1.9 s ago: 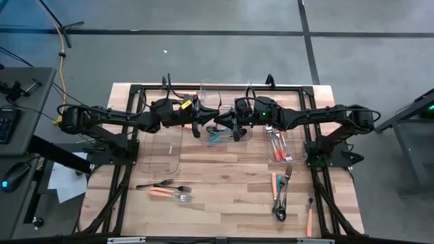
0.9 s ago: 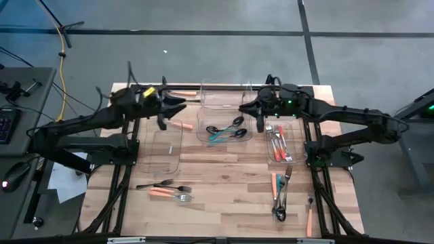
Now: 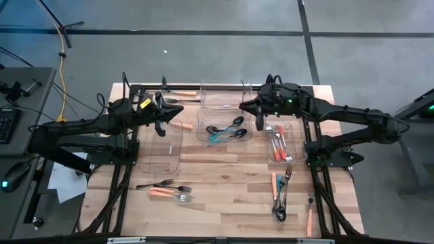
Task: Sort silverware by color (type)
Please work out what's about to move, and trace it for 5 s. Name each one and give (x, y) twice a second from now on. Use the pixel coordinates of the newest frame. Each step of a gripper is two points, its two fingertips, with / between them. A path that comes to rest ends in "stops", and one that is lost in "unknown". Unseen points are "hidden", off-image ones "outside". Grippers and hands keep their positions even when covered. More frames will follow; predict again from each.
dark metal fork: (242, 100) (229, 91) (227, 99) (228, 105) (227, 107) stops
robot's right gripper: (240, 106)/(240, 105) (230, 94)/(230, 94) (235, 109)/(235, 108) (235, 112)/(235, 111) (236, 113)/(237, 111) (228, 101)/(231, 95) (235, 110)/(237, 105) (238, 123)/(239, 116) (242, 134)/(241, 126) (242, 132)/(241, 125) (242, 135)/(241, 129)

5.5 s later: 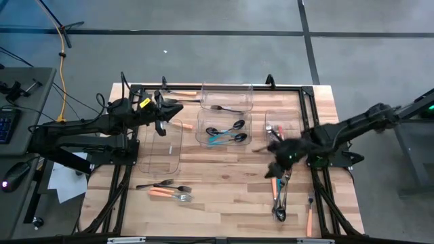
dark metal fork: (286, 186) (286, 186) (287, 187) (288, 189) (289, 190) (296, 194) (297, 201) (252, 163) (227, 126) (224, 112) (225, 103)
robot's left gripper: (183, 106)/(183, 106) (183, 106)/(183, 106) (183, 106)/(183, 106) (183, 106)/(183, 106) (183, 105)/(183, 105) (183, 105)/(183, 105) (183, 105)/(183, 105) (182, 102)/(182, 102) (186, 110)/(186, 110) (196, 113)/(196, 113) (195, 112)/(195, 112)
robot's right gripper: (266, 177)/(270, 174) (281, 190)/(289, 191) (285, 191)/(293, 191) (287, 191)/(293, 191) (291, 190)/(291, 190) (296, 195)/(296, 195) (298, 201)/(298, 201) (251, 166)/(251, 166) (224, 124)/(224, 124) stops

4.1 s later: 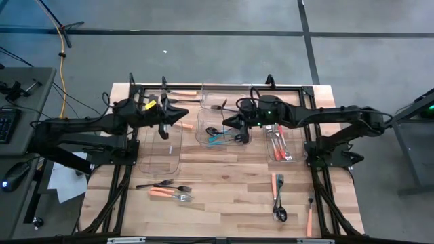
dark metal fork: (224, 119) (225, 110) (225, 101) (225, 95) (223, 96) (224, 101) stops
robot's left gripper: (190, 112)/(190, 112) (196, 113)/(196, 113) (194, 111)/(194, 111) (194, 110)/(194, 110) (193, 105)/(193, 105) stops
robot's right gripper: (223, 123)/(223, 123) (223, 123)/(223, 123) (223, 119)/(223, 119) (224, 92)/(224, 92) (225, 99)/(225, 99) (226, 103)/(226, 103) (226, 104)/(226, 103) (225, 104)/(225, 103) (224, 104)/(226, 101) (225, 109)/(228, 104) (231, 113)/(233, 107)

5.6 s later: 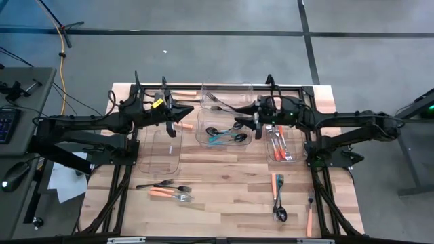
dark metal fork: (182, 101) (182, 101) (182, 101) (182, 101) (182, 101) (182, 102) (177, 104) (172, 99) (177, 84) (189, 100) (191, 106)
robot's left gripper: (194, 108)/(194, 108) (193, 102)/(194, 103) (180, 82)/(184, 86) (181, 96)/(185, 99) (180, 100)/(183, 104) (180, 101)/(182, 105) (175, 103)/(175, 103) (165, 107)/(165, 107) (177, 85)/(177, 85) (191, 104)/(191, 104) (192, 109)/(192, 109)

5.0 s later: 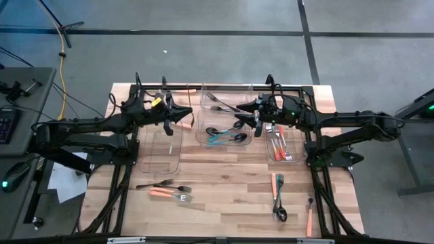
dark metal fork: (191, 106) (200, 108) (216, 111) (216, 110) (223, 110) (236, 110) (241, 109) (239, 104) (236, 94) (231, 98) (228, 102)
robot's left gripper: (192, 109)/(192, 109) (205, 111)/(205, 111) (216, 114)/(216, 114) (216, 114)/(216, 114) (210, 113)/(211, 117) (194, 114)/(193, 118) (192, 118)/(192, 118) stops
robot's right gripper: (235, 115)/(236, 107) (225, 115)/(226, 108) (211, 111)/(213, 104) (213, 108)/(213, 107) (217, 109)/(217, 109) (237, 109)/(237, 109) (240, 111)/(240, 111) (239, 110)/(239, 110) (230, 87)/(230, 87) (224, 95)/(224, 95) (226, 100)/(226, 100)

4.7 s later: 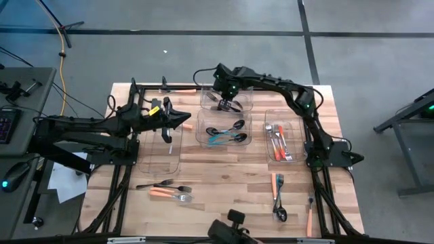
dark metal fork: (229, 100) (228, 104) (227, 108) stops
robot's right gripper: (225, 99)/(225, 99) (225, 101)/(226, 100) (223, 104)/(225, 99) (234, 102)/(236, 96) (247, 120)/(248, 115) (248, 128)/(248, 121) (248, 127)/(248, 121) (248, 127)/(248, 123) (267, 177)/(269, 175) (277, 193)/(283, 193) (275, 192)/(281, 192)

